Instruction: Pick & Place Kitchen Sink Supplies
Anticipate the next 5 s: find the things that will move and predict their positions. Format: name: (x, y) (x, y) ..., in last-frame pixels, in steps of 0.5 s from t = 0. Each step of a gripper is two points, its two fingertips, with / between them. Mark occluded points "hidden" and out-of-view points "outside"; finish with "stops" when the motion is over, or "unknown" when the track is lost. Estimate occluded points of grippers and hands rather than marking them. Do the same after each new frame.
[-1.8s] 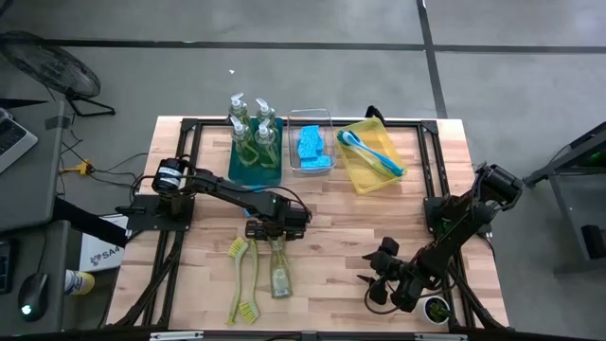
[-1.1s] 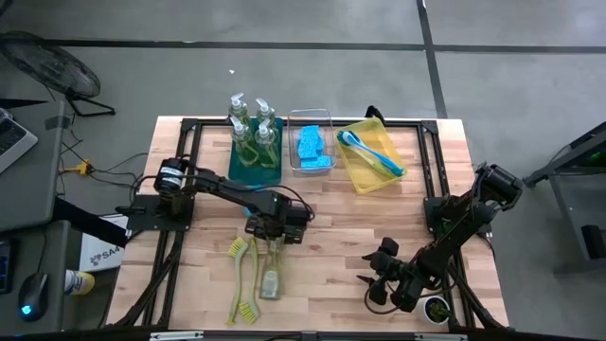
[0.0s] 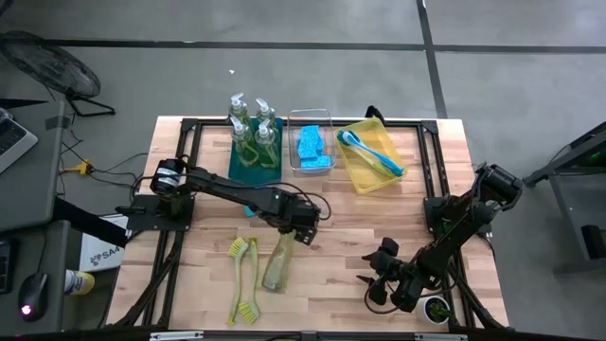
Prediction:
green soap pump bottle: (279, 260) (294, 252) (296, 255) (294, 251) (291, 245) (277, 223) (271, 203) (270, 187) (265, 168) (262, 156) (257, 154)
robot's left gripper: (286, 226)/(300, 234) (299, 218)/(313, 228) (303, 219)/(316, 232) (301, 229)/(311, 246) (294, 220)/(307, 235) (275, 199)/(291, 211) (269, 183)/(287, 192) (266, 166)/(285, 174) (256, 146)/(275, 154) (252, 135)/(271, 141) (245, 133)/(265, 137)

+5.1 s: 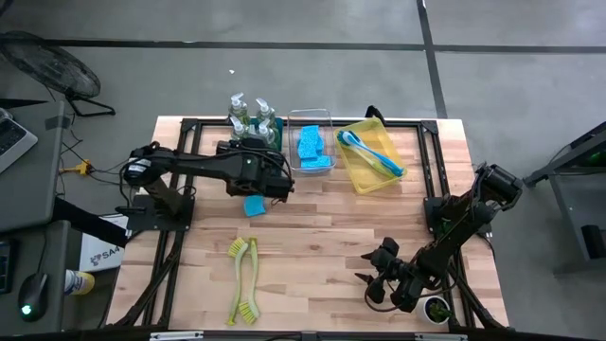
robot's left gripper: (244, 132)/(263, 136) (240, 138)/(258, 140) (240, 143)/(258, 145) (242, 143)/(259, 145) (240, 147)/(262, 148) (241, 152)/(259, 153) (240, 154)/(259, 156) (239, 160)/(262, 163) (245, 177)/(266, 186) (250, 198)/(267, 213) (246, 205)/(266, 214)

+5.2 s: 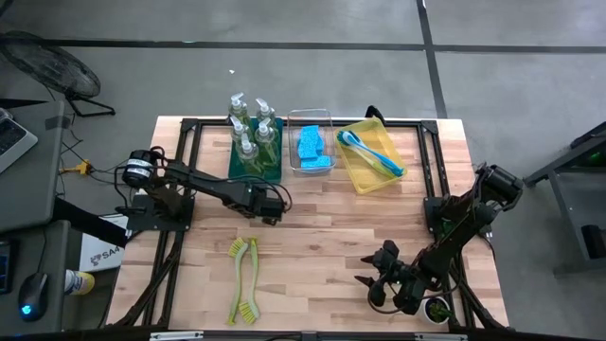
blue sponge: hidden hidden hidden hidden hidden hidden hidden (286, 215) (304, 211) (323, 195) (325, 169)
robot's left gripper: (246, 204)/(265, 212) (249, 203)/(270, 210) (250, 202)/(271, 205) (247, 201)/(269, 203) (245, 204)/(266, 206) (247, 207)/(266, 209) (253, 210)/(265, 211) (267, 214)/(275, 217) (300, 220)/(303, 223) (321, 200)/(322, 200) (319, 172)/(319, 172)
robot's right gripper: (355, 276)/(361, 261) (355, 276)/(360, 260) (355, 276)/(360, 260) (354, 277)/(360, 261) (355, 279)/(361, 263) (351, 286)/(357, 271) (352, 289)/(357, 273) stops

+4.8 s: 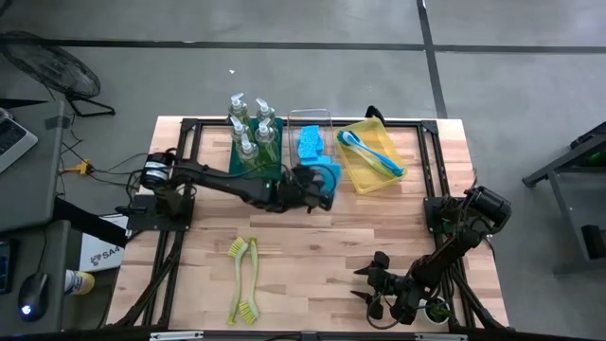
blue sponge: (328, 178) (320, 154) (314, 147) stops
robot's left gripper: (322, 182)/(322, 182) (315, 159)/(315, 159) (309, 149)/(309, 149) (309, 148)/(310, 149) (308, 151)/(315, 153) (320, 162)/(328, 169) (305, 193)/(312, 201) (283, 230)/(291, 238) (252, 260)/(262, 266) (231, 269)/(241, 272) (234, 277)/(244, 279)

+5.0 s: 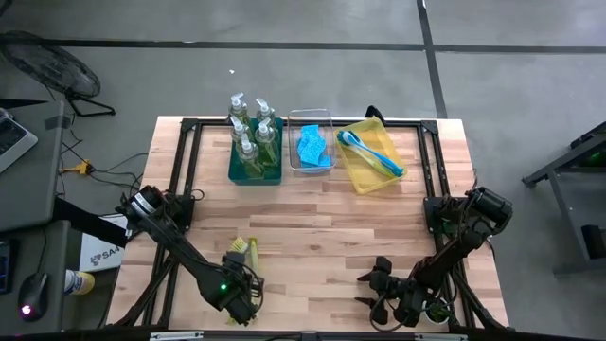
green dish brush: (237, 278) (237, 278) (236, 278) (234, 274) (249, 262) (283, 257) (314, 260) (329, 265) (336, 271) stops
robot's left gripper: (234, 277)/(244, 279) (231, 286)/(241, 288) (229, 294)/(238, 296) (232, 293)/(236, 294) (238, 274)/(241, 275) (283, 266)/(286, 269) (318, 263)/(320, 266) (326, 271)/(328, 275) (332, 275)/(334, 280) (332, 276)/(334, 284) (332, 279)/(335, 292)
robot's right gripper: (355, 299)/(357, 281) (355, 299)/(357, 281) (355, 299)/(357, 281) (355, 299)/(357, 281) (353, 297)/(356, 279) (346, 301)/(347, 282) (333, 292)/(334, 271) (327, 281)/(329, 261) (325, 281)/(326, 266) (326, 279)/(326, 276) (326, 279)/(326, 276)

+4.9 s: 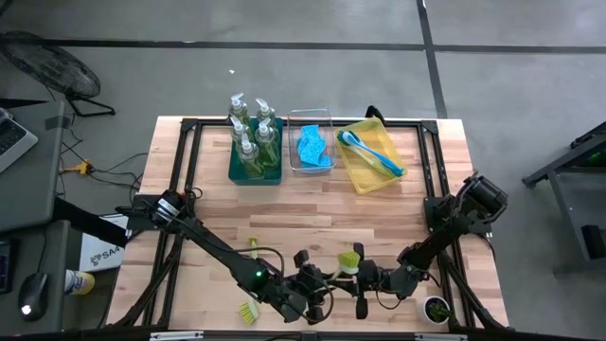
green dish brush: (337, 274) (339, 267) (351, 240) (369, 199) (385, 159) (384, 152) (385, 147) (390, 146) (388, 149) (385, 152) (384, 154)
robot's left gripper: (332, 280)/(334, 290) (323, 267)/(329, 288) (316, 244)/(326, 264) (331, 222)/(340, 241) (354, 205)/(359, 224) (337, 205)/(341, 223) (335, 213)/(338, 231) stops
robot's right gripper: (326, 280)/(326, 277) (328, 275)/(328, 272) (352, 248)/(353, 245) (374, 200)/(375, 198) (381, 171)/(382, 169) (378, 159)/(379, 157) (388, 151)/(389, 149) (395, 148)/(397, 146) (392, 155)/(394, 153) (390, 157)/(391, 155) (388, 159)/(391, 156)

